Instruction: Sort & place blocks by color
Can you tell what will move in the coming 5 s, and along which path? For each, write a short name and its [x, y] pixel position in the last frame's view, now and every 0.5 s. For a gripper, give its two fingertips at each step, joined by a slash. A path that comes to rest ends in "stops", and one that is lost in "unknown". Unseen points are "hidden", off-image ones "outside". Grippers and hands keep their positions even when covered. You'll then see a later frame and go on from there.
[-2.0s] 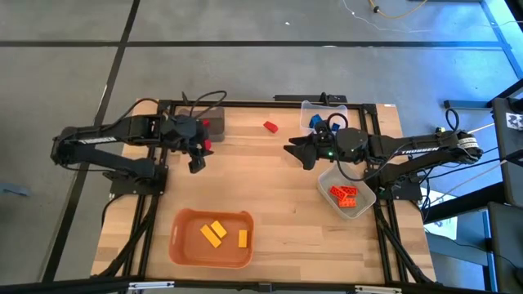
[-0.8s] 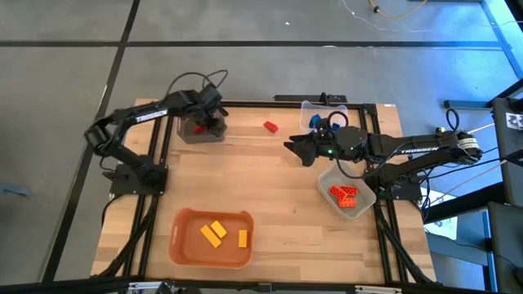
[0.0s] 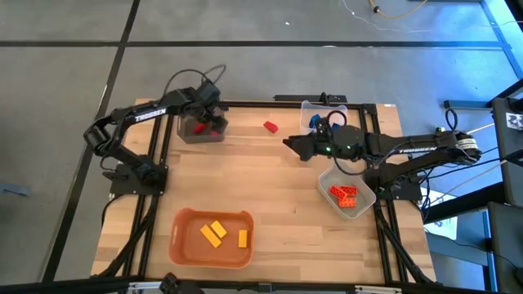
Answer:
long red block: [270, 127] [270, 127] [270, 127] [270, 127] hidden hidden hidden hidden hidden [278, 161] hidden
robot's left gripper: [210, 120]/[221, 127] [222, 100]/[227, 110] [217, 106]/[221, 116] [216, 105]/[221, 115] [216, 106]/[221, 116] stops
robot's right gripper: [284, 141]/[289, 138] [272, 130]/[283, 124] [268, 132]/[280, 129] [273, 130]/[274, 130] [271, 128]/[271, 128] [272, 134]/[272, 134] [283, 159]/[283, 159] [277, 177]/[277, 177] [277, 165]/[280, 163] [276, 166]/[286, 158] [277, 171]/[286, 164]

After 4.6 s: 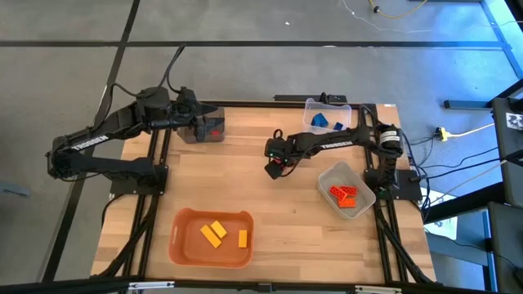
long red block: [278, 161] hidden hidden hidden [264, 162] [251, 162] [253, 169] [251, 165] [236, 145] [220, 124] [203, 121]
robot's left gripper: [218, 109]/[224, 119] [218, 109]/[224, 119] [218, 109]/[224, 119] [218, 109]/[224, 119] [221, 114]/[225, 127] [249, 150]/[246, 167] [254, 167]/[252, 180] [254, 169]/[254, 173] [252, 170]/[252, 170] [229, 133]/[229, 133] [197, 119]/[197, 119]
robot's right gripper: [276, 167]/[287, 159] [277, 170]/[286, 164] [278, 169]/[284, 165] [279, 169]/[284, 166] [268, 167]/[271, 163] [253, 169]/[253, 164] [256, 175]/[256, 170] [256, 177]/[256, 172] [257, 178]/[258, 169] [279, 175]/[285, 159] [290, 184]/[298, 169]

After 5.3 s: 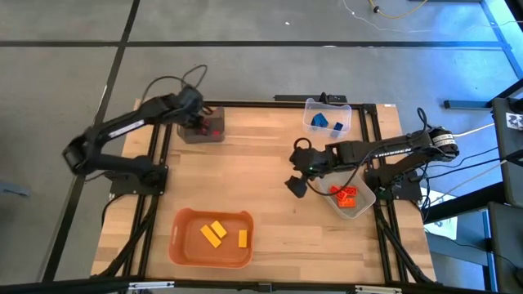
robot's left gripper: [202, 124]/[202, 124] [204, 127]/[204, 127] [201, 124]/[201, 124] [203, 126]/[204, 127] [202, 126]/[206, 127] [203, 112]/[212, 115] [213, 106]/[219, 111] [225, 145]/[225, 153] [220, 140]/[219, 148] [219, 141]/[219, 150] [209, 154]/[209, 154]
robot's right gripper: [286, 184]/[294, 170] [283, 181]/[292, 168] [282, 180]/[292, 168] [280, 180]/[290, 167] [280, 178]/[290, 166] [279, 178]/[288, 165] [276, 168]/[285, 155] [278, 160]/[287, 146] stops

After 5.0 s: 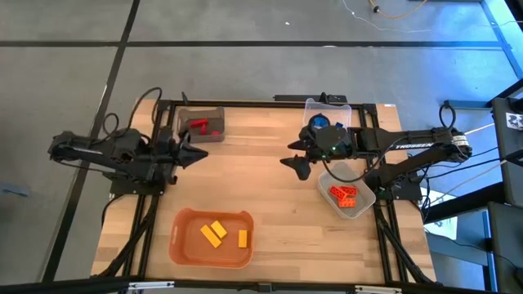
robot's left gripper: [209, 154]/[209, 154] [195, 157]/[195, 157] [200, 161]/[200, 161] [207, 171]/[207, 171] [207, 177]/[207, 177] stops
robot's right gripper: [280, 160]/[288, 147] [280, 161]/[288, 147] [280, 163]/[287, 149] [280, 164]/[287, 151] [280, 164]/[288, 151] [285, 165]/[292, 152] [316, 173]/[316, 172] [339, 162]/[339, 162] [335, 158]/[335, 158] [328, 163]/[328, 163] [328, 162]/[328, 162]

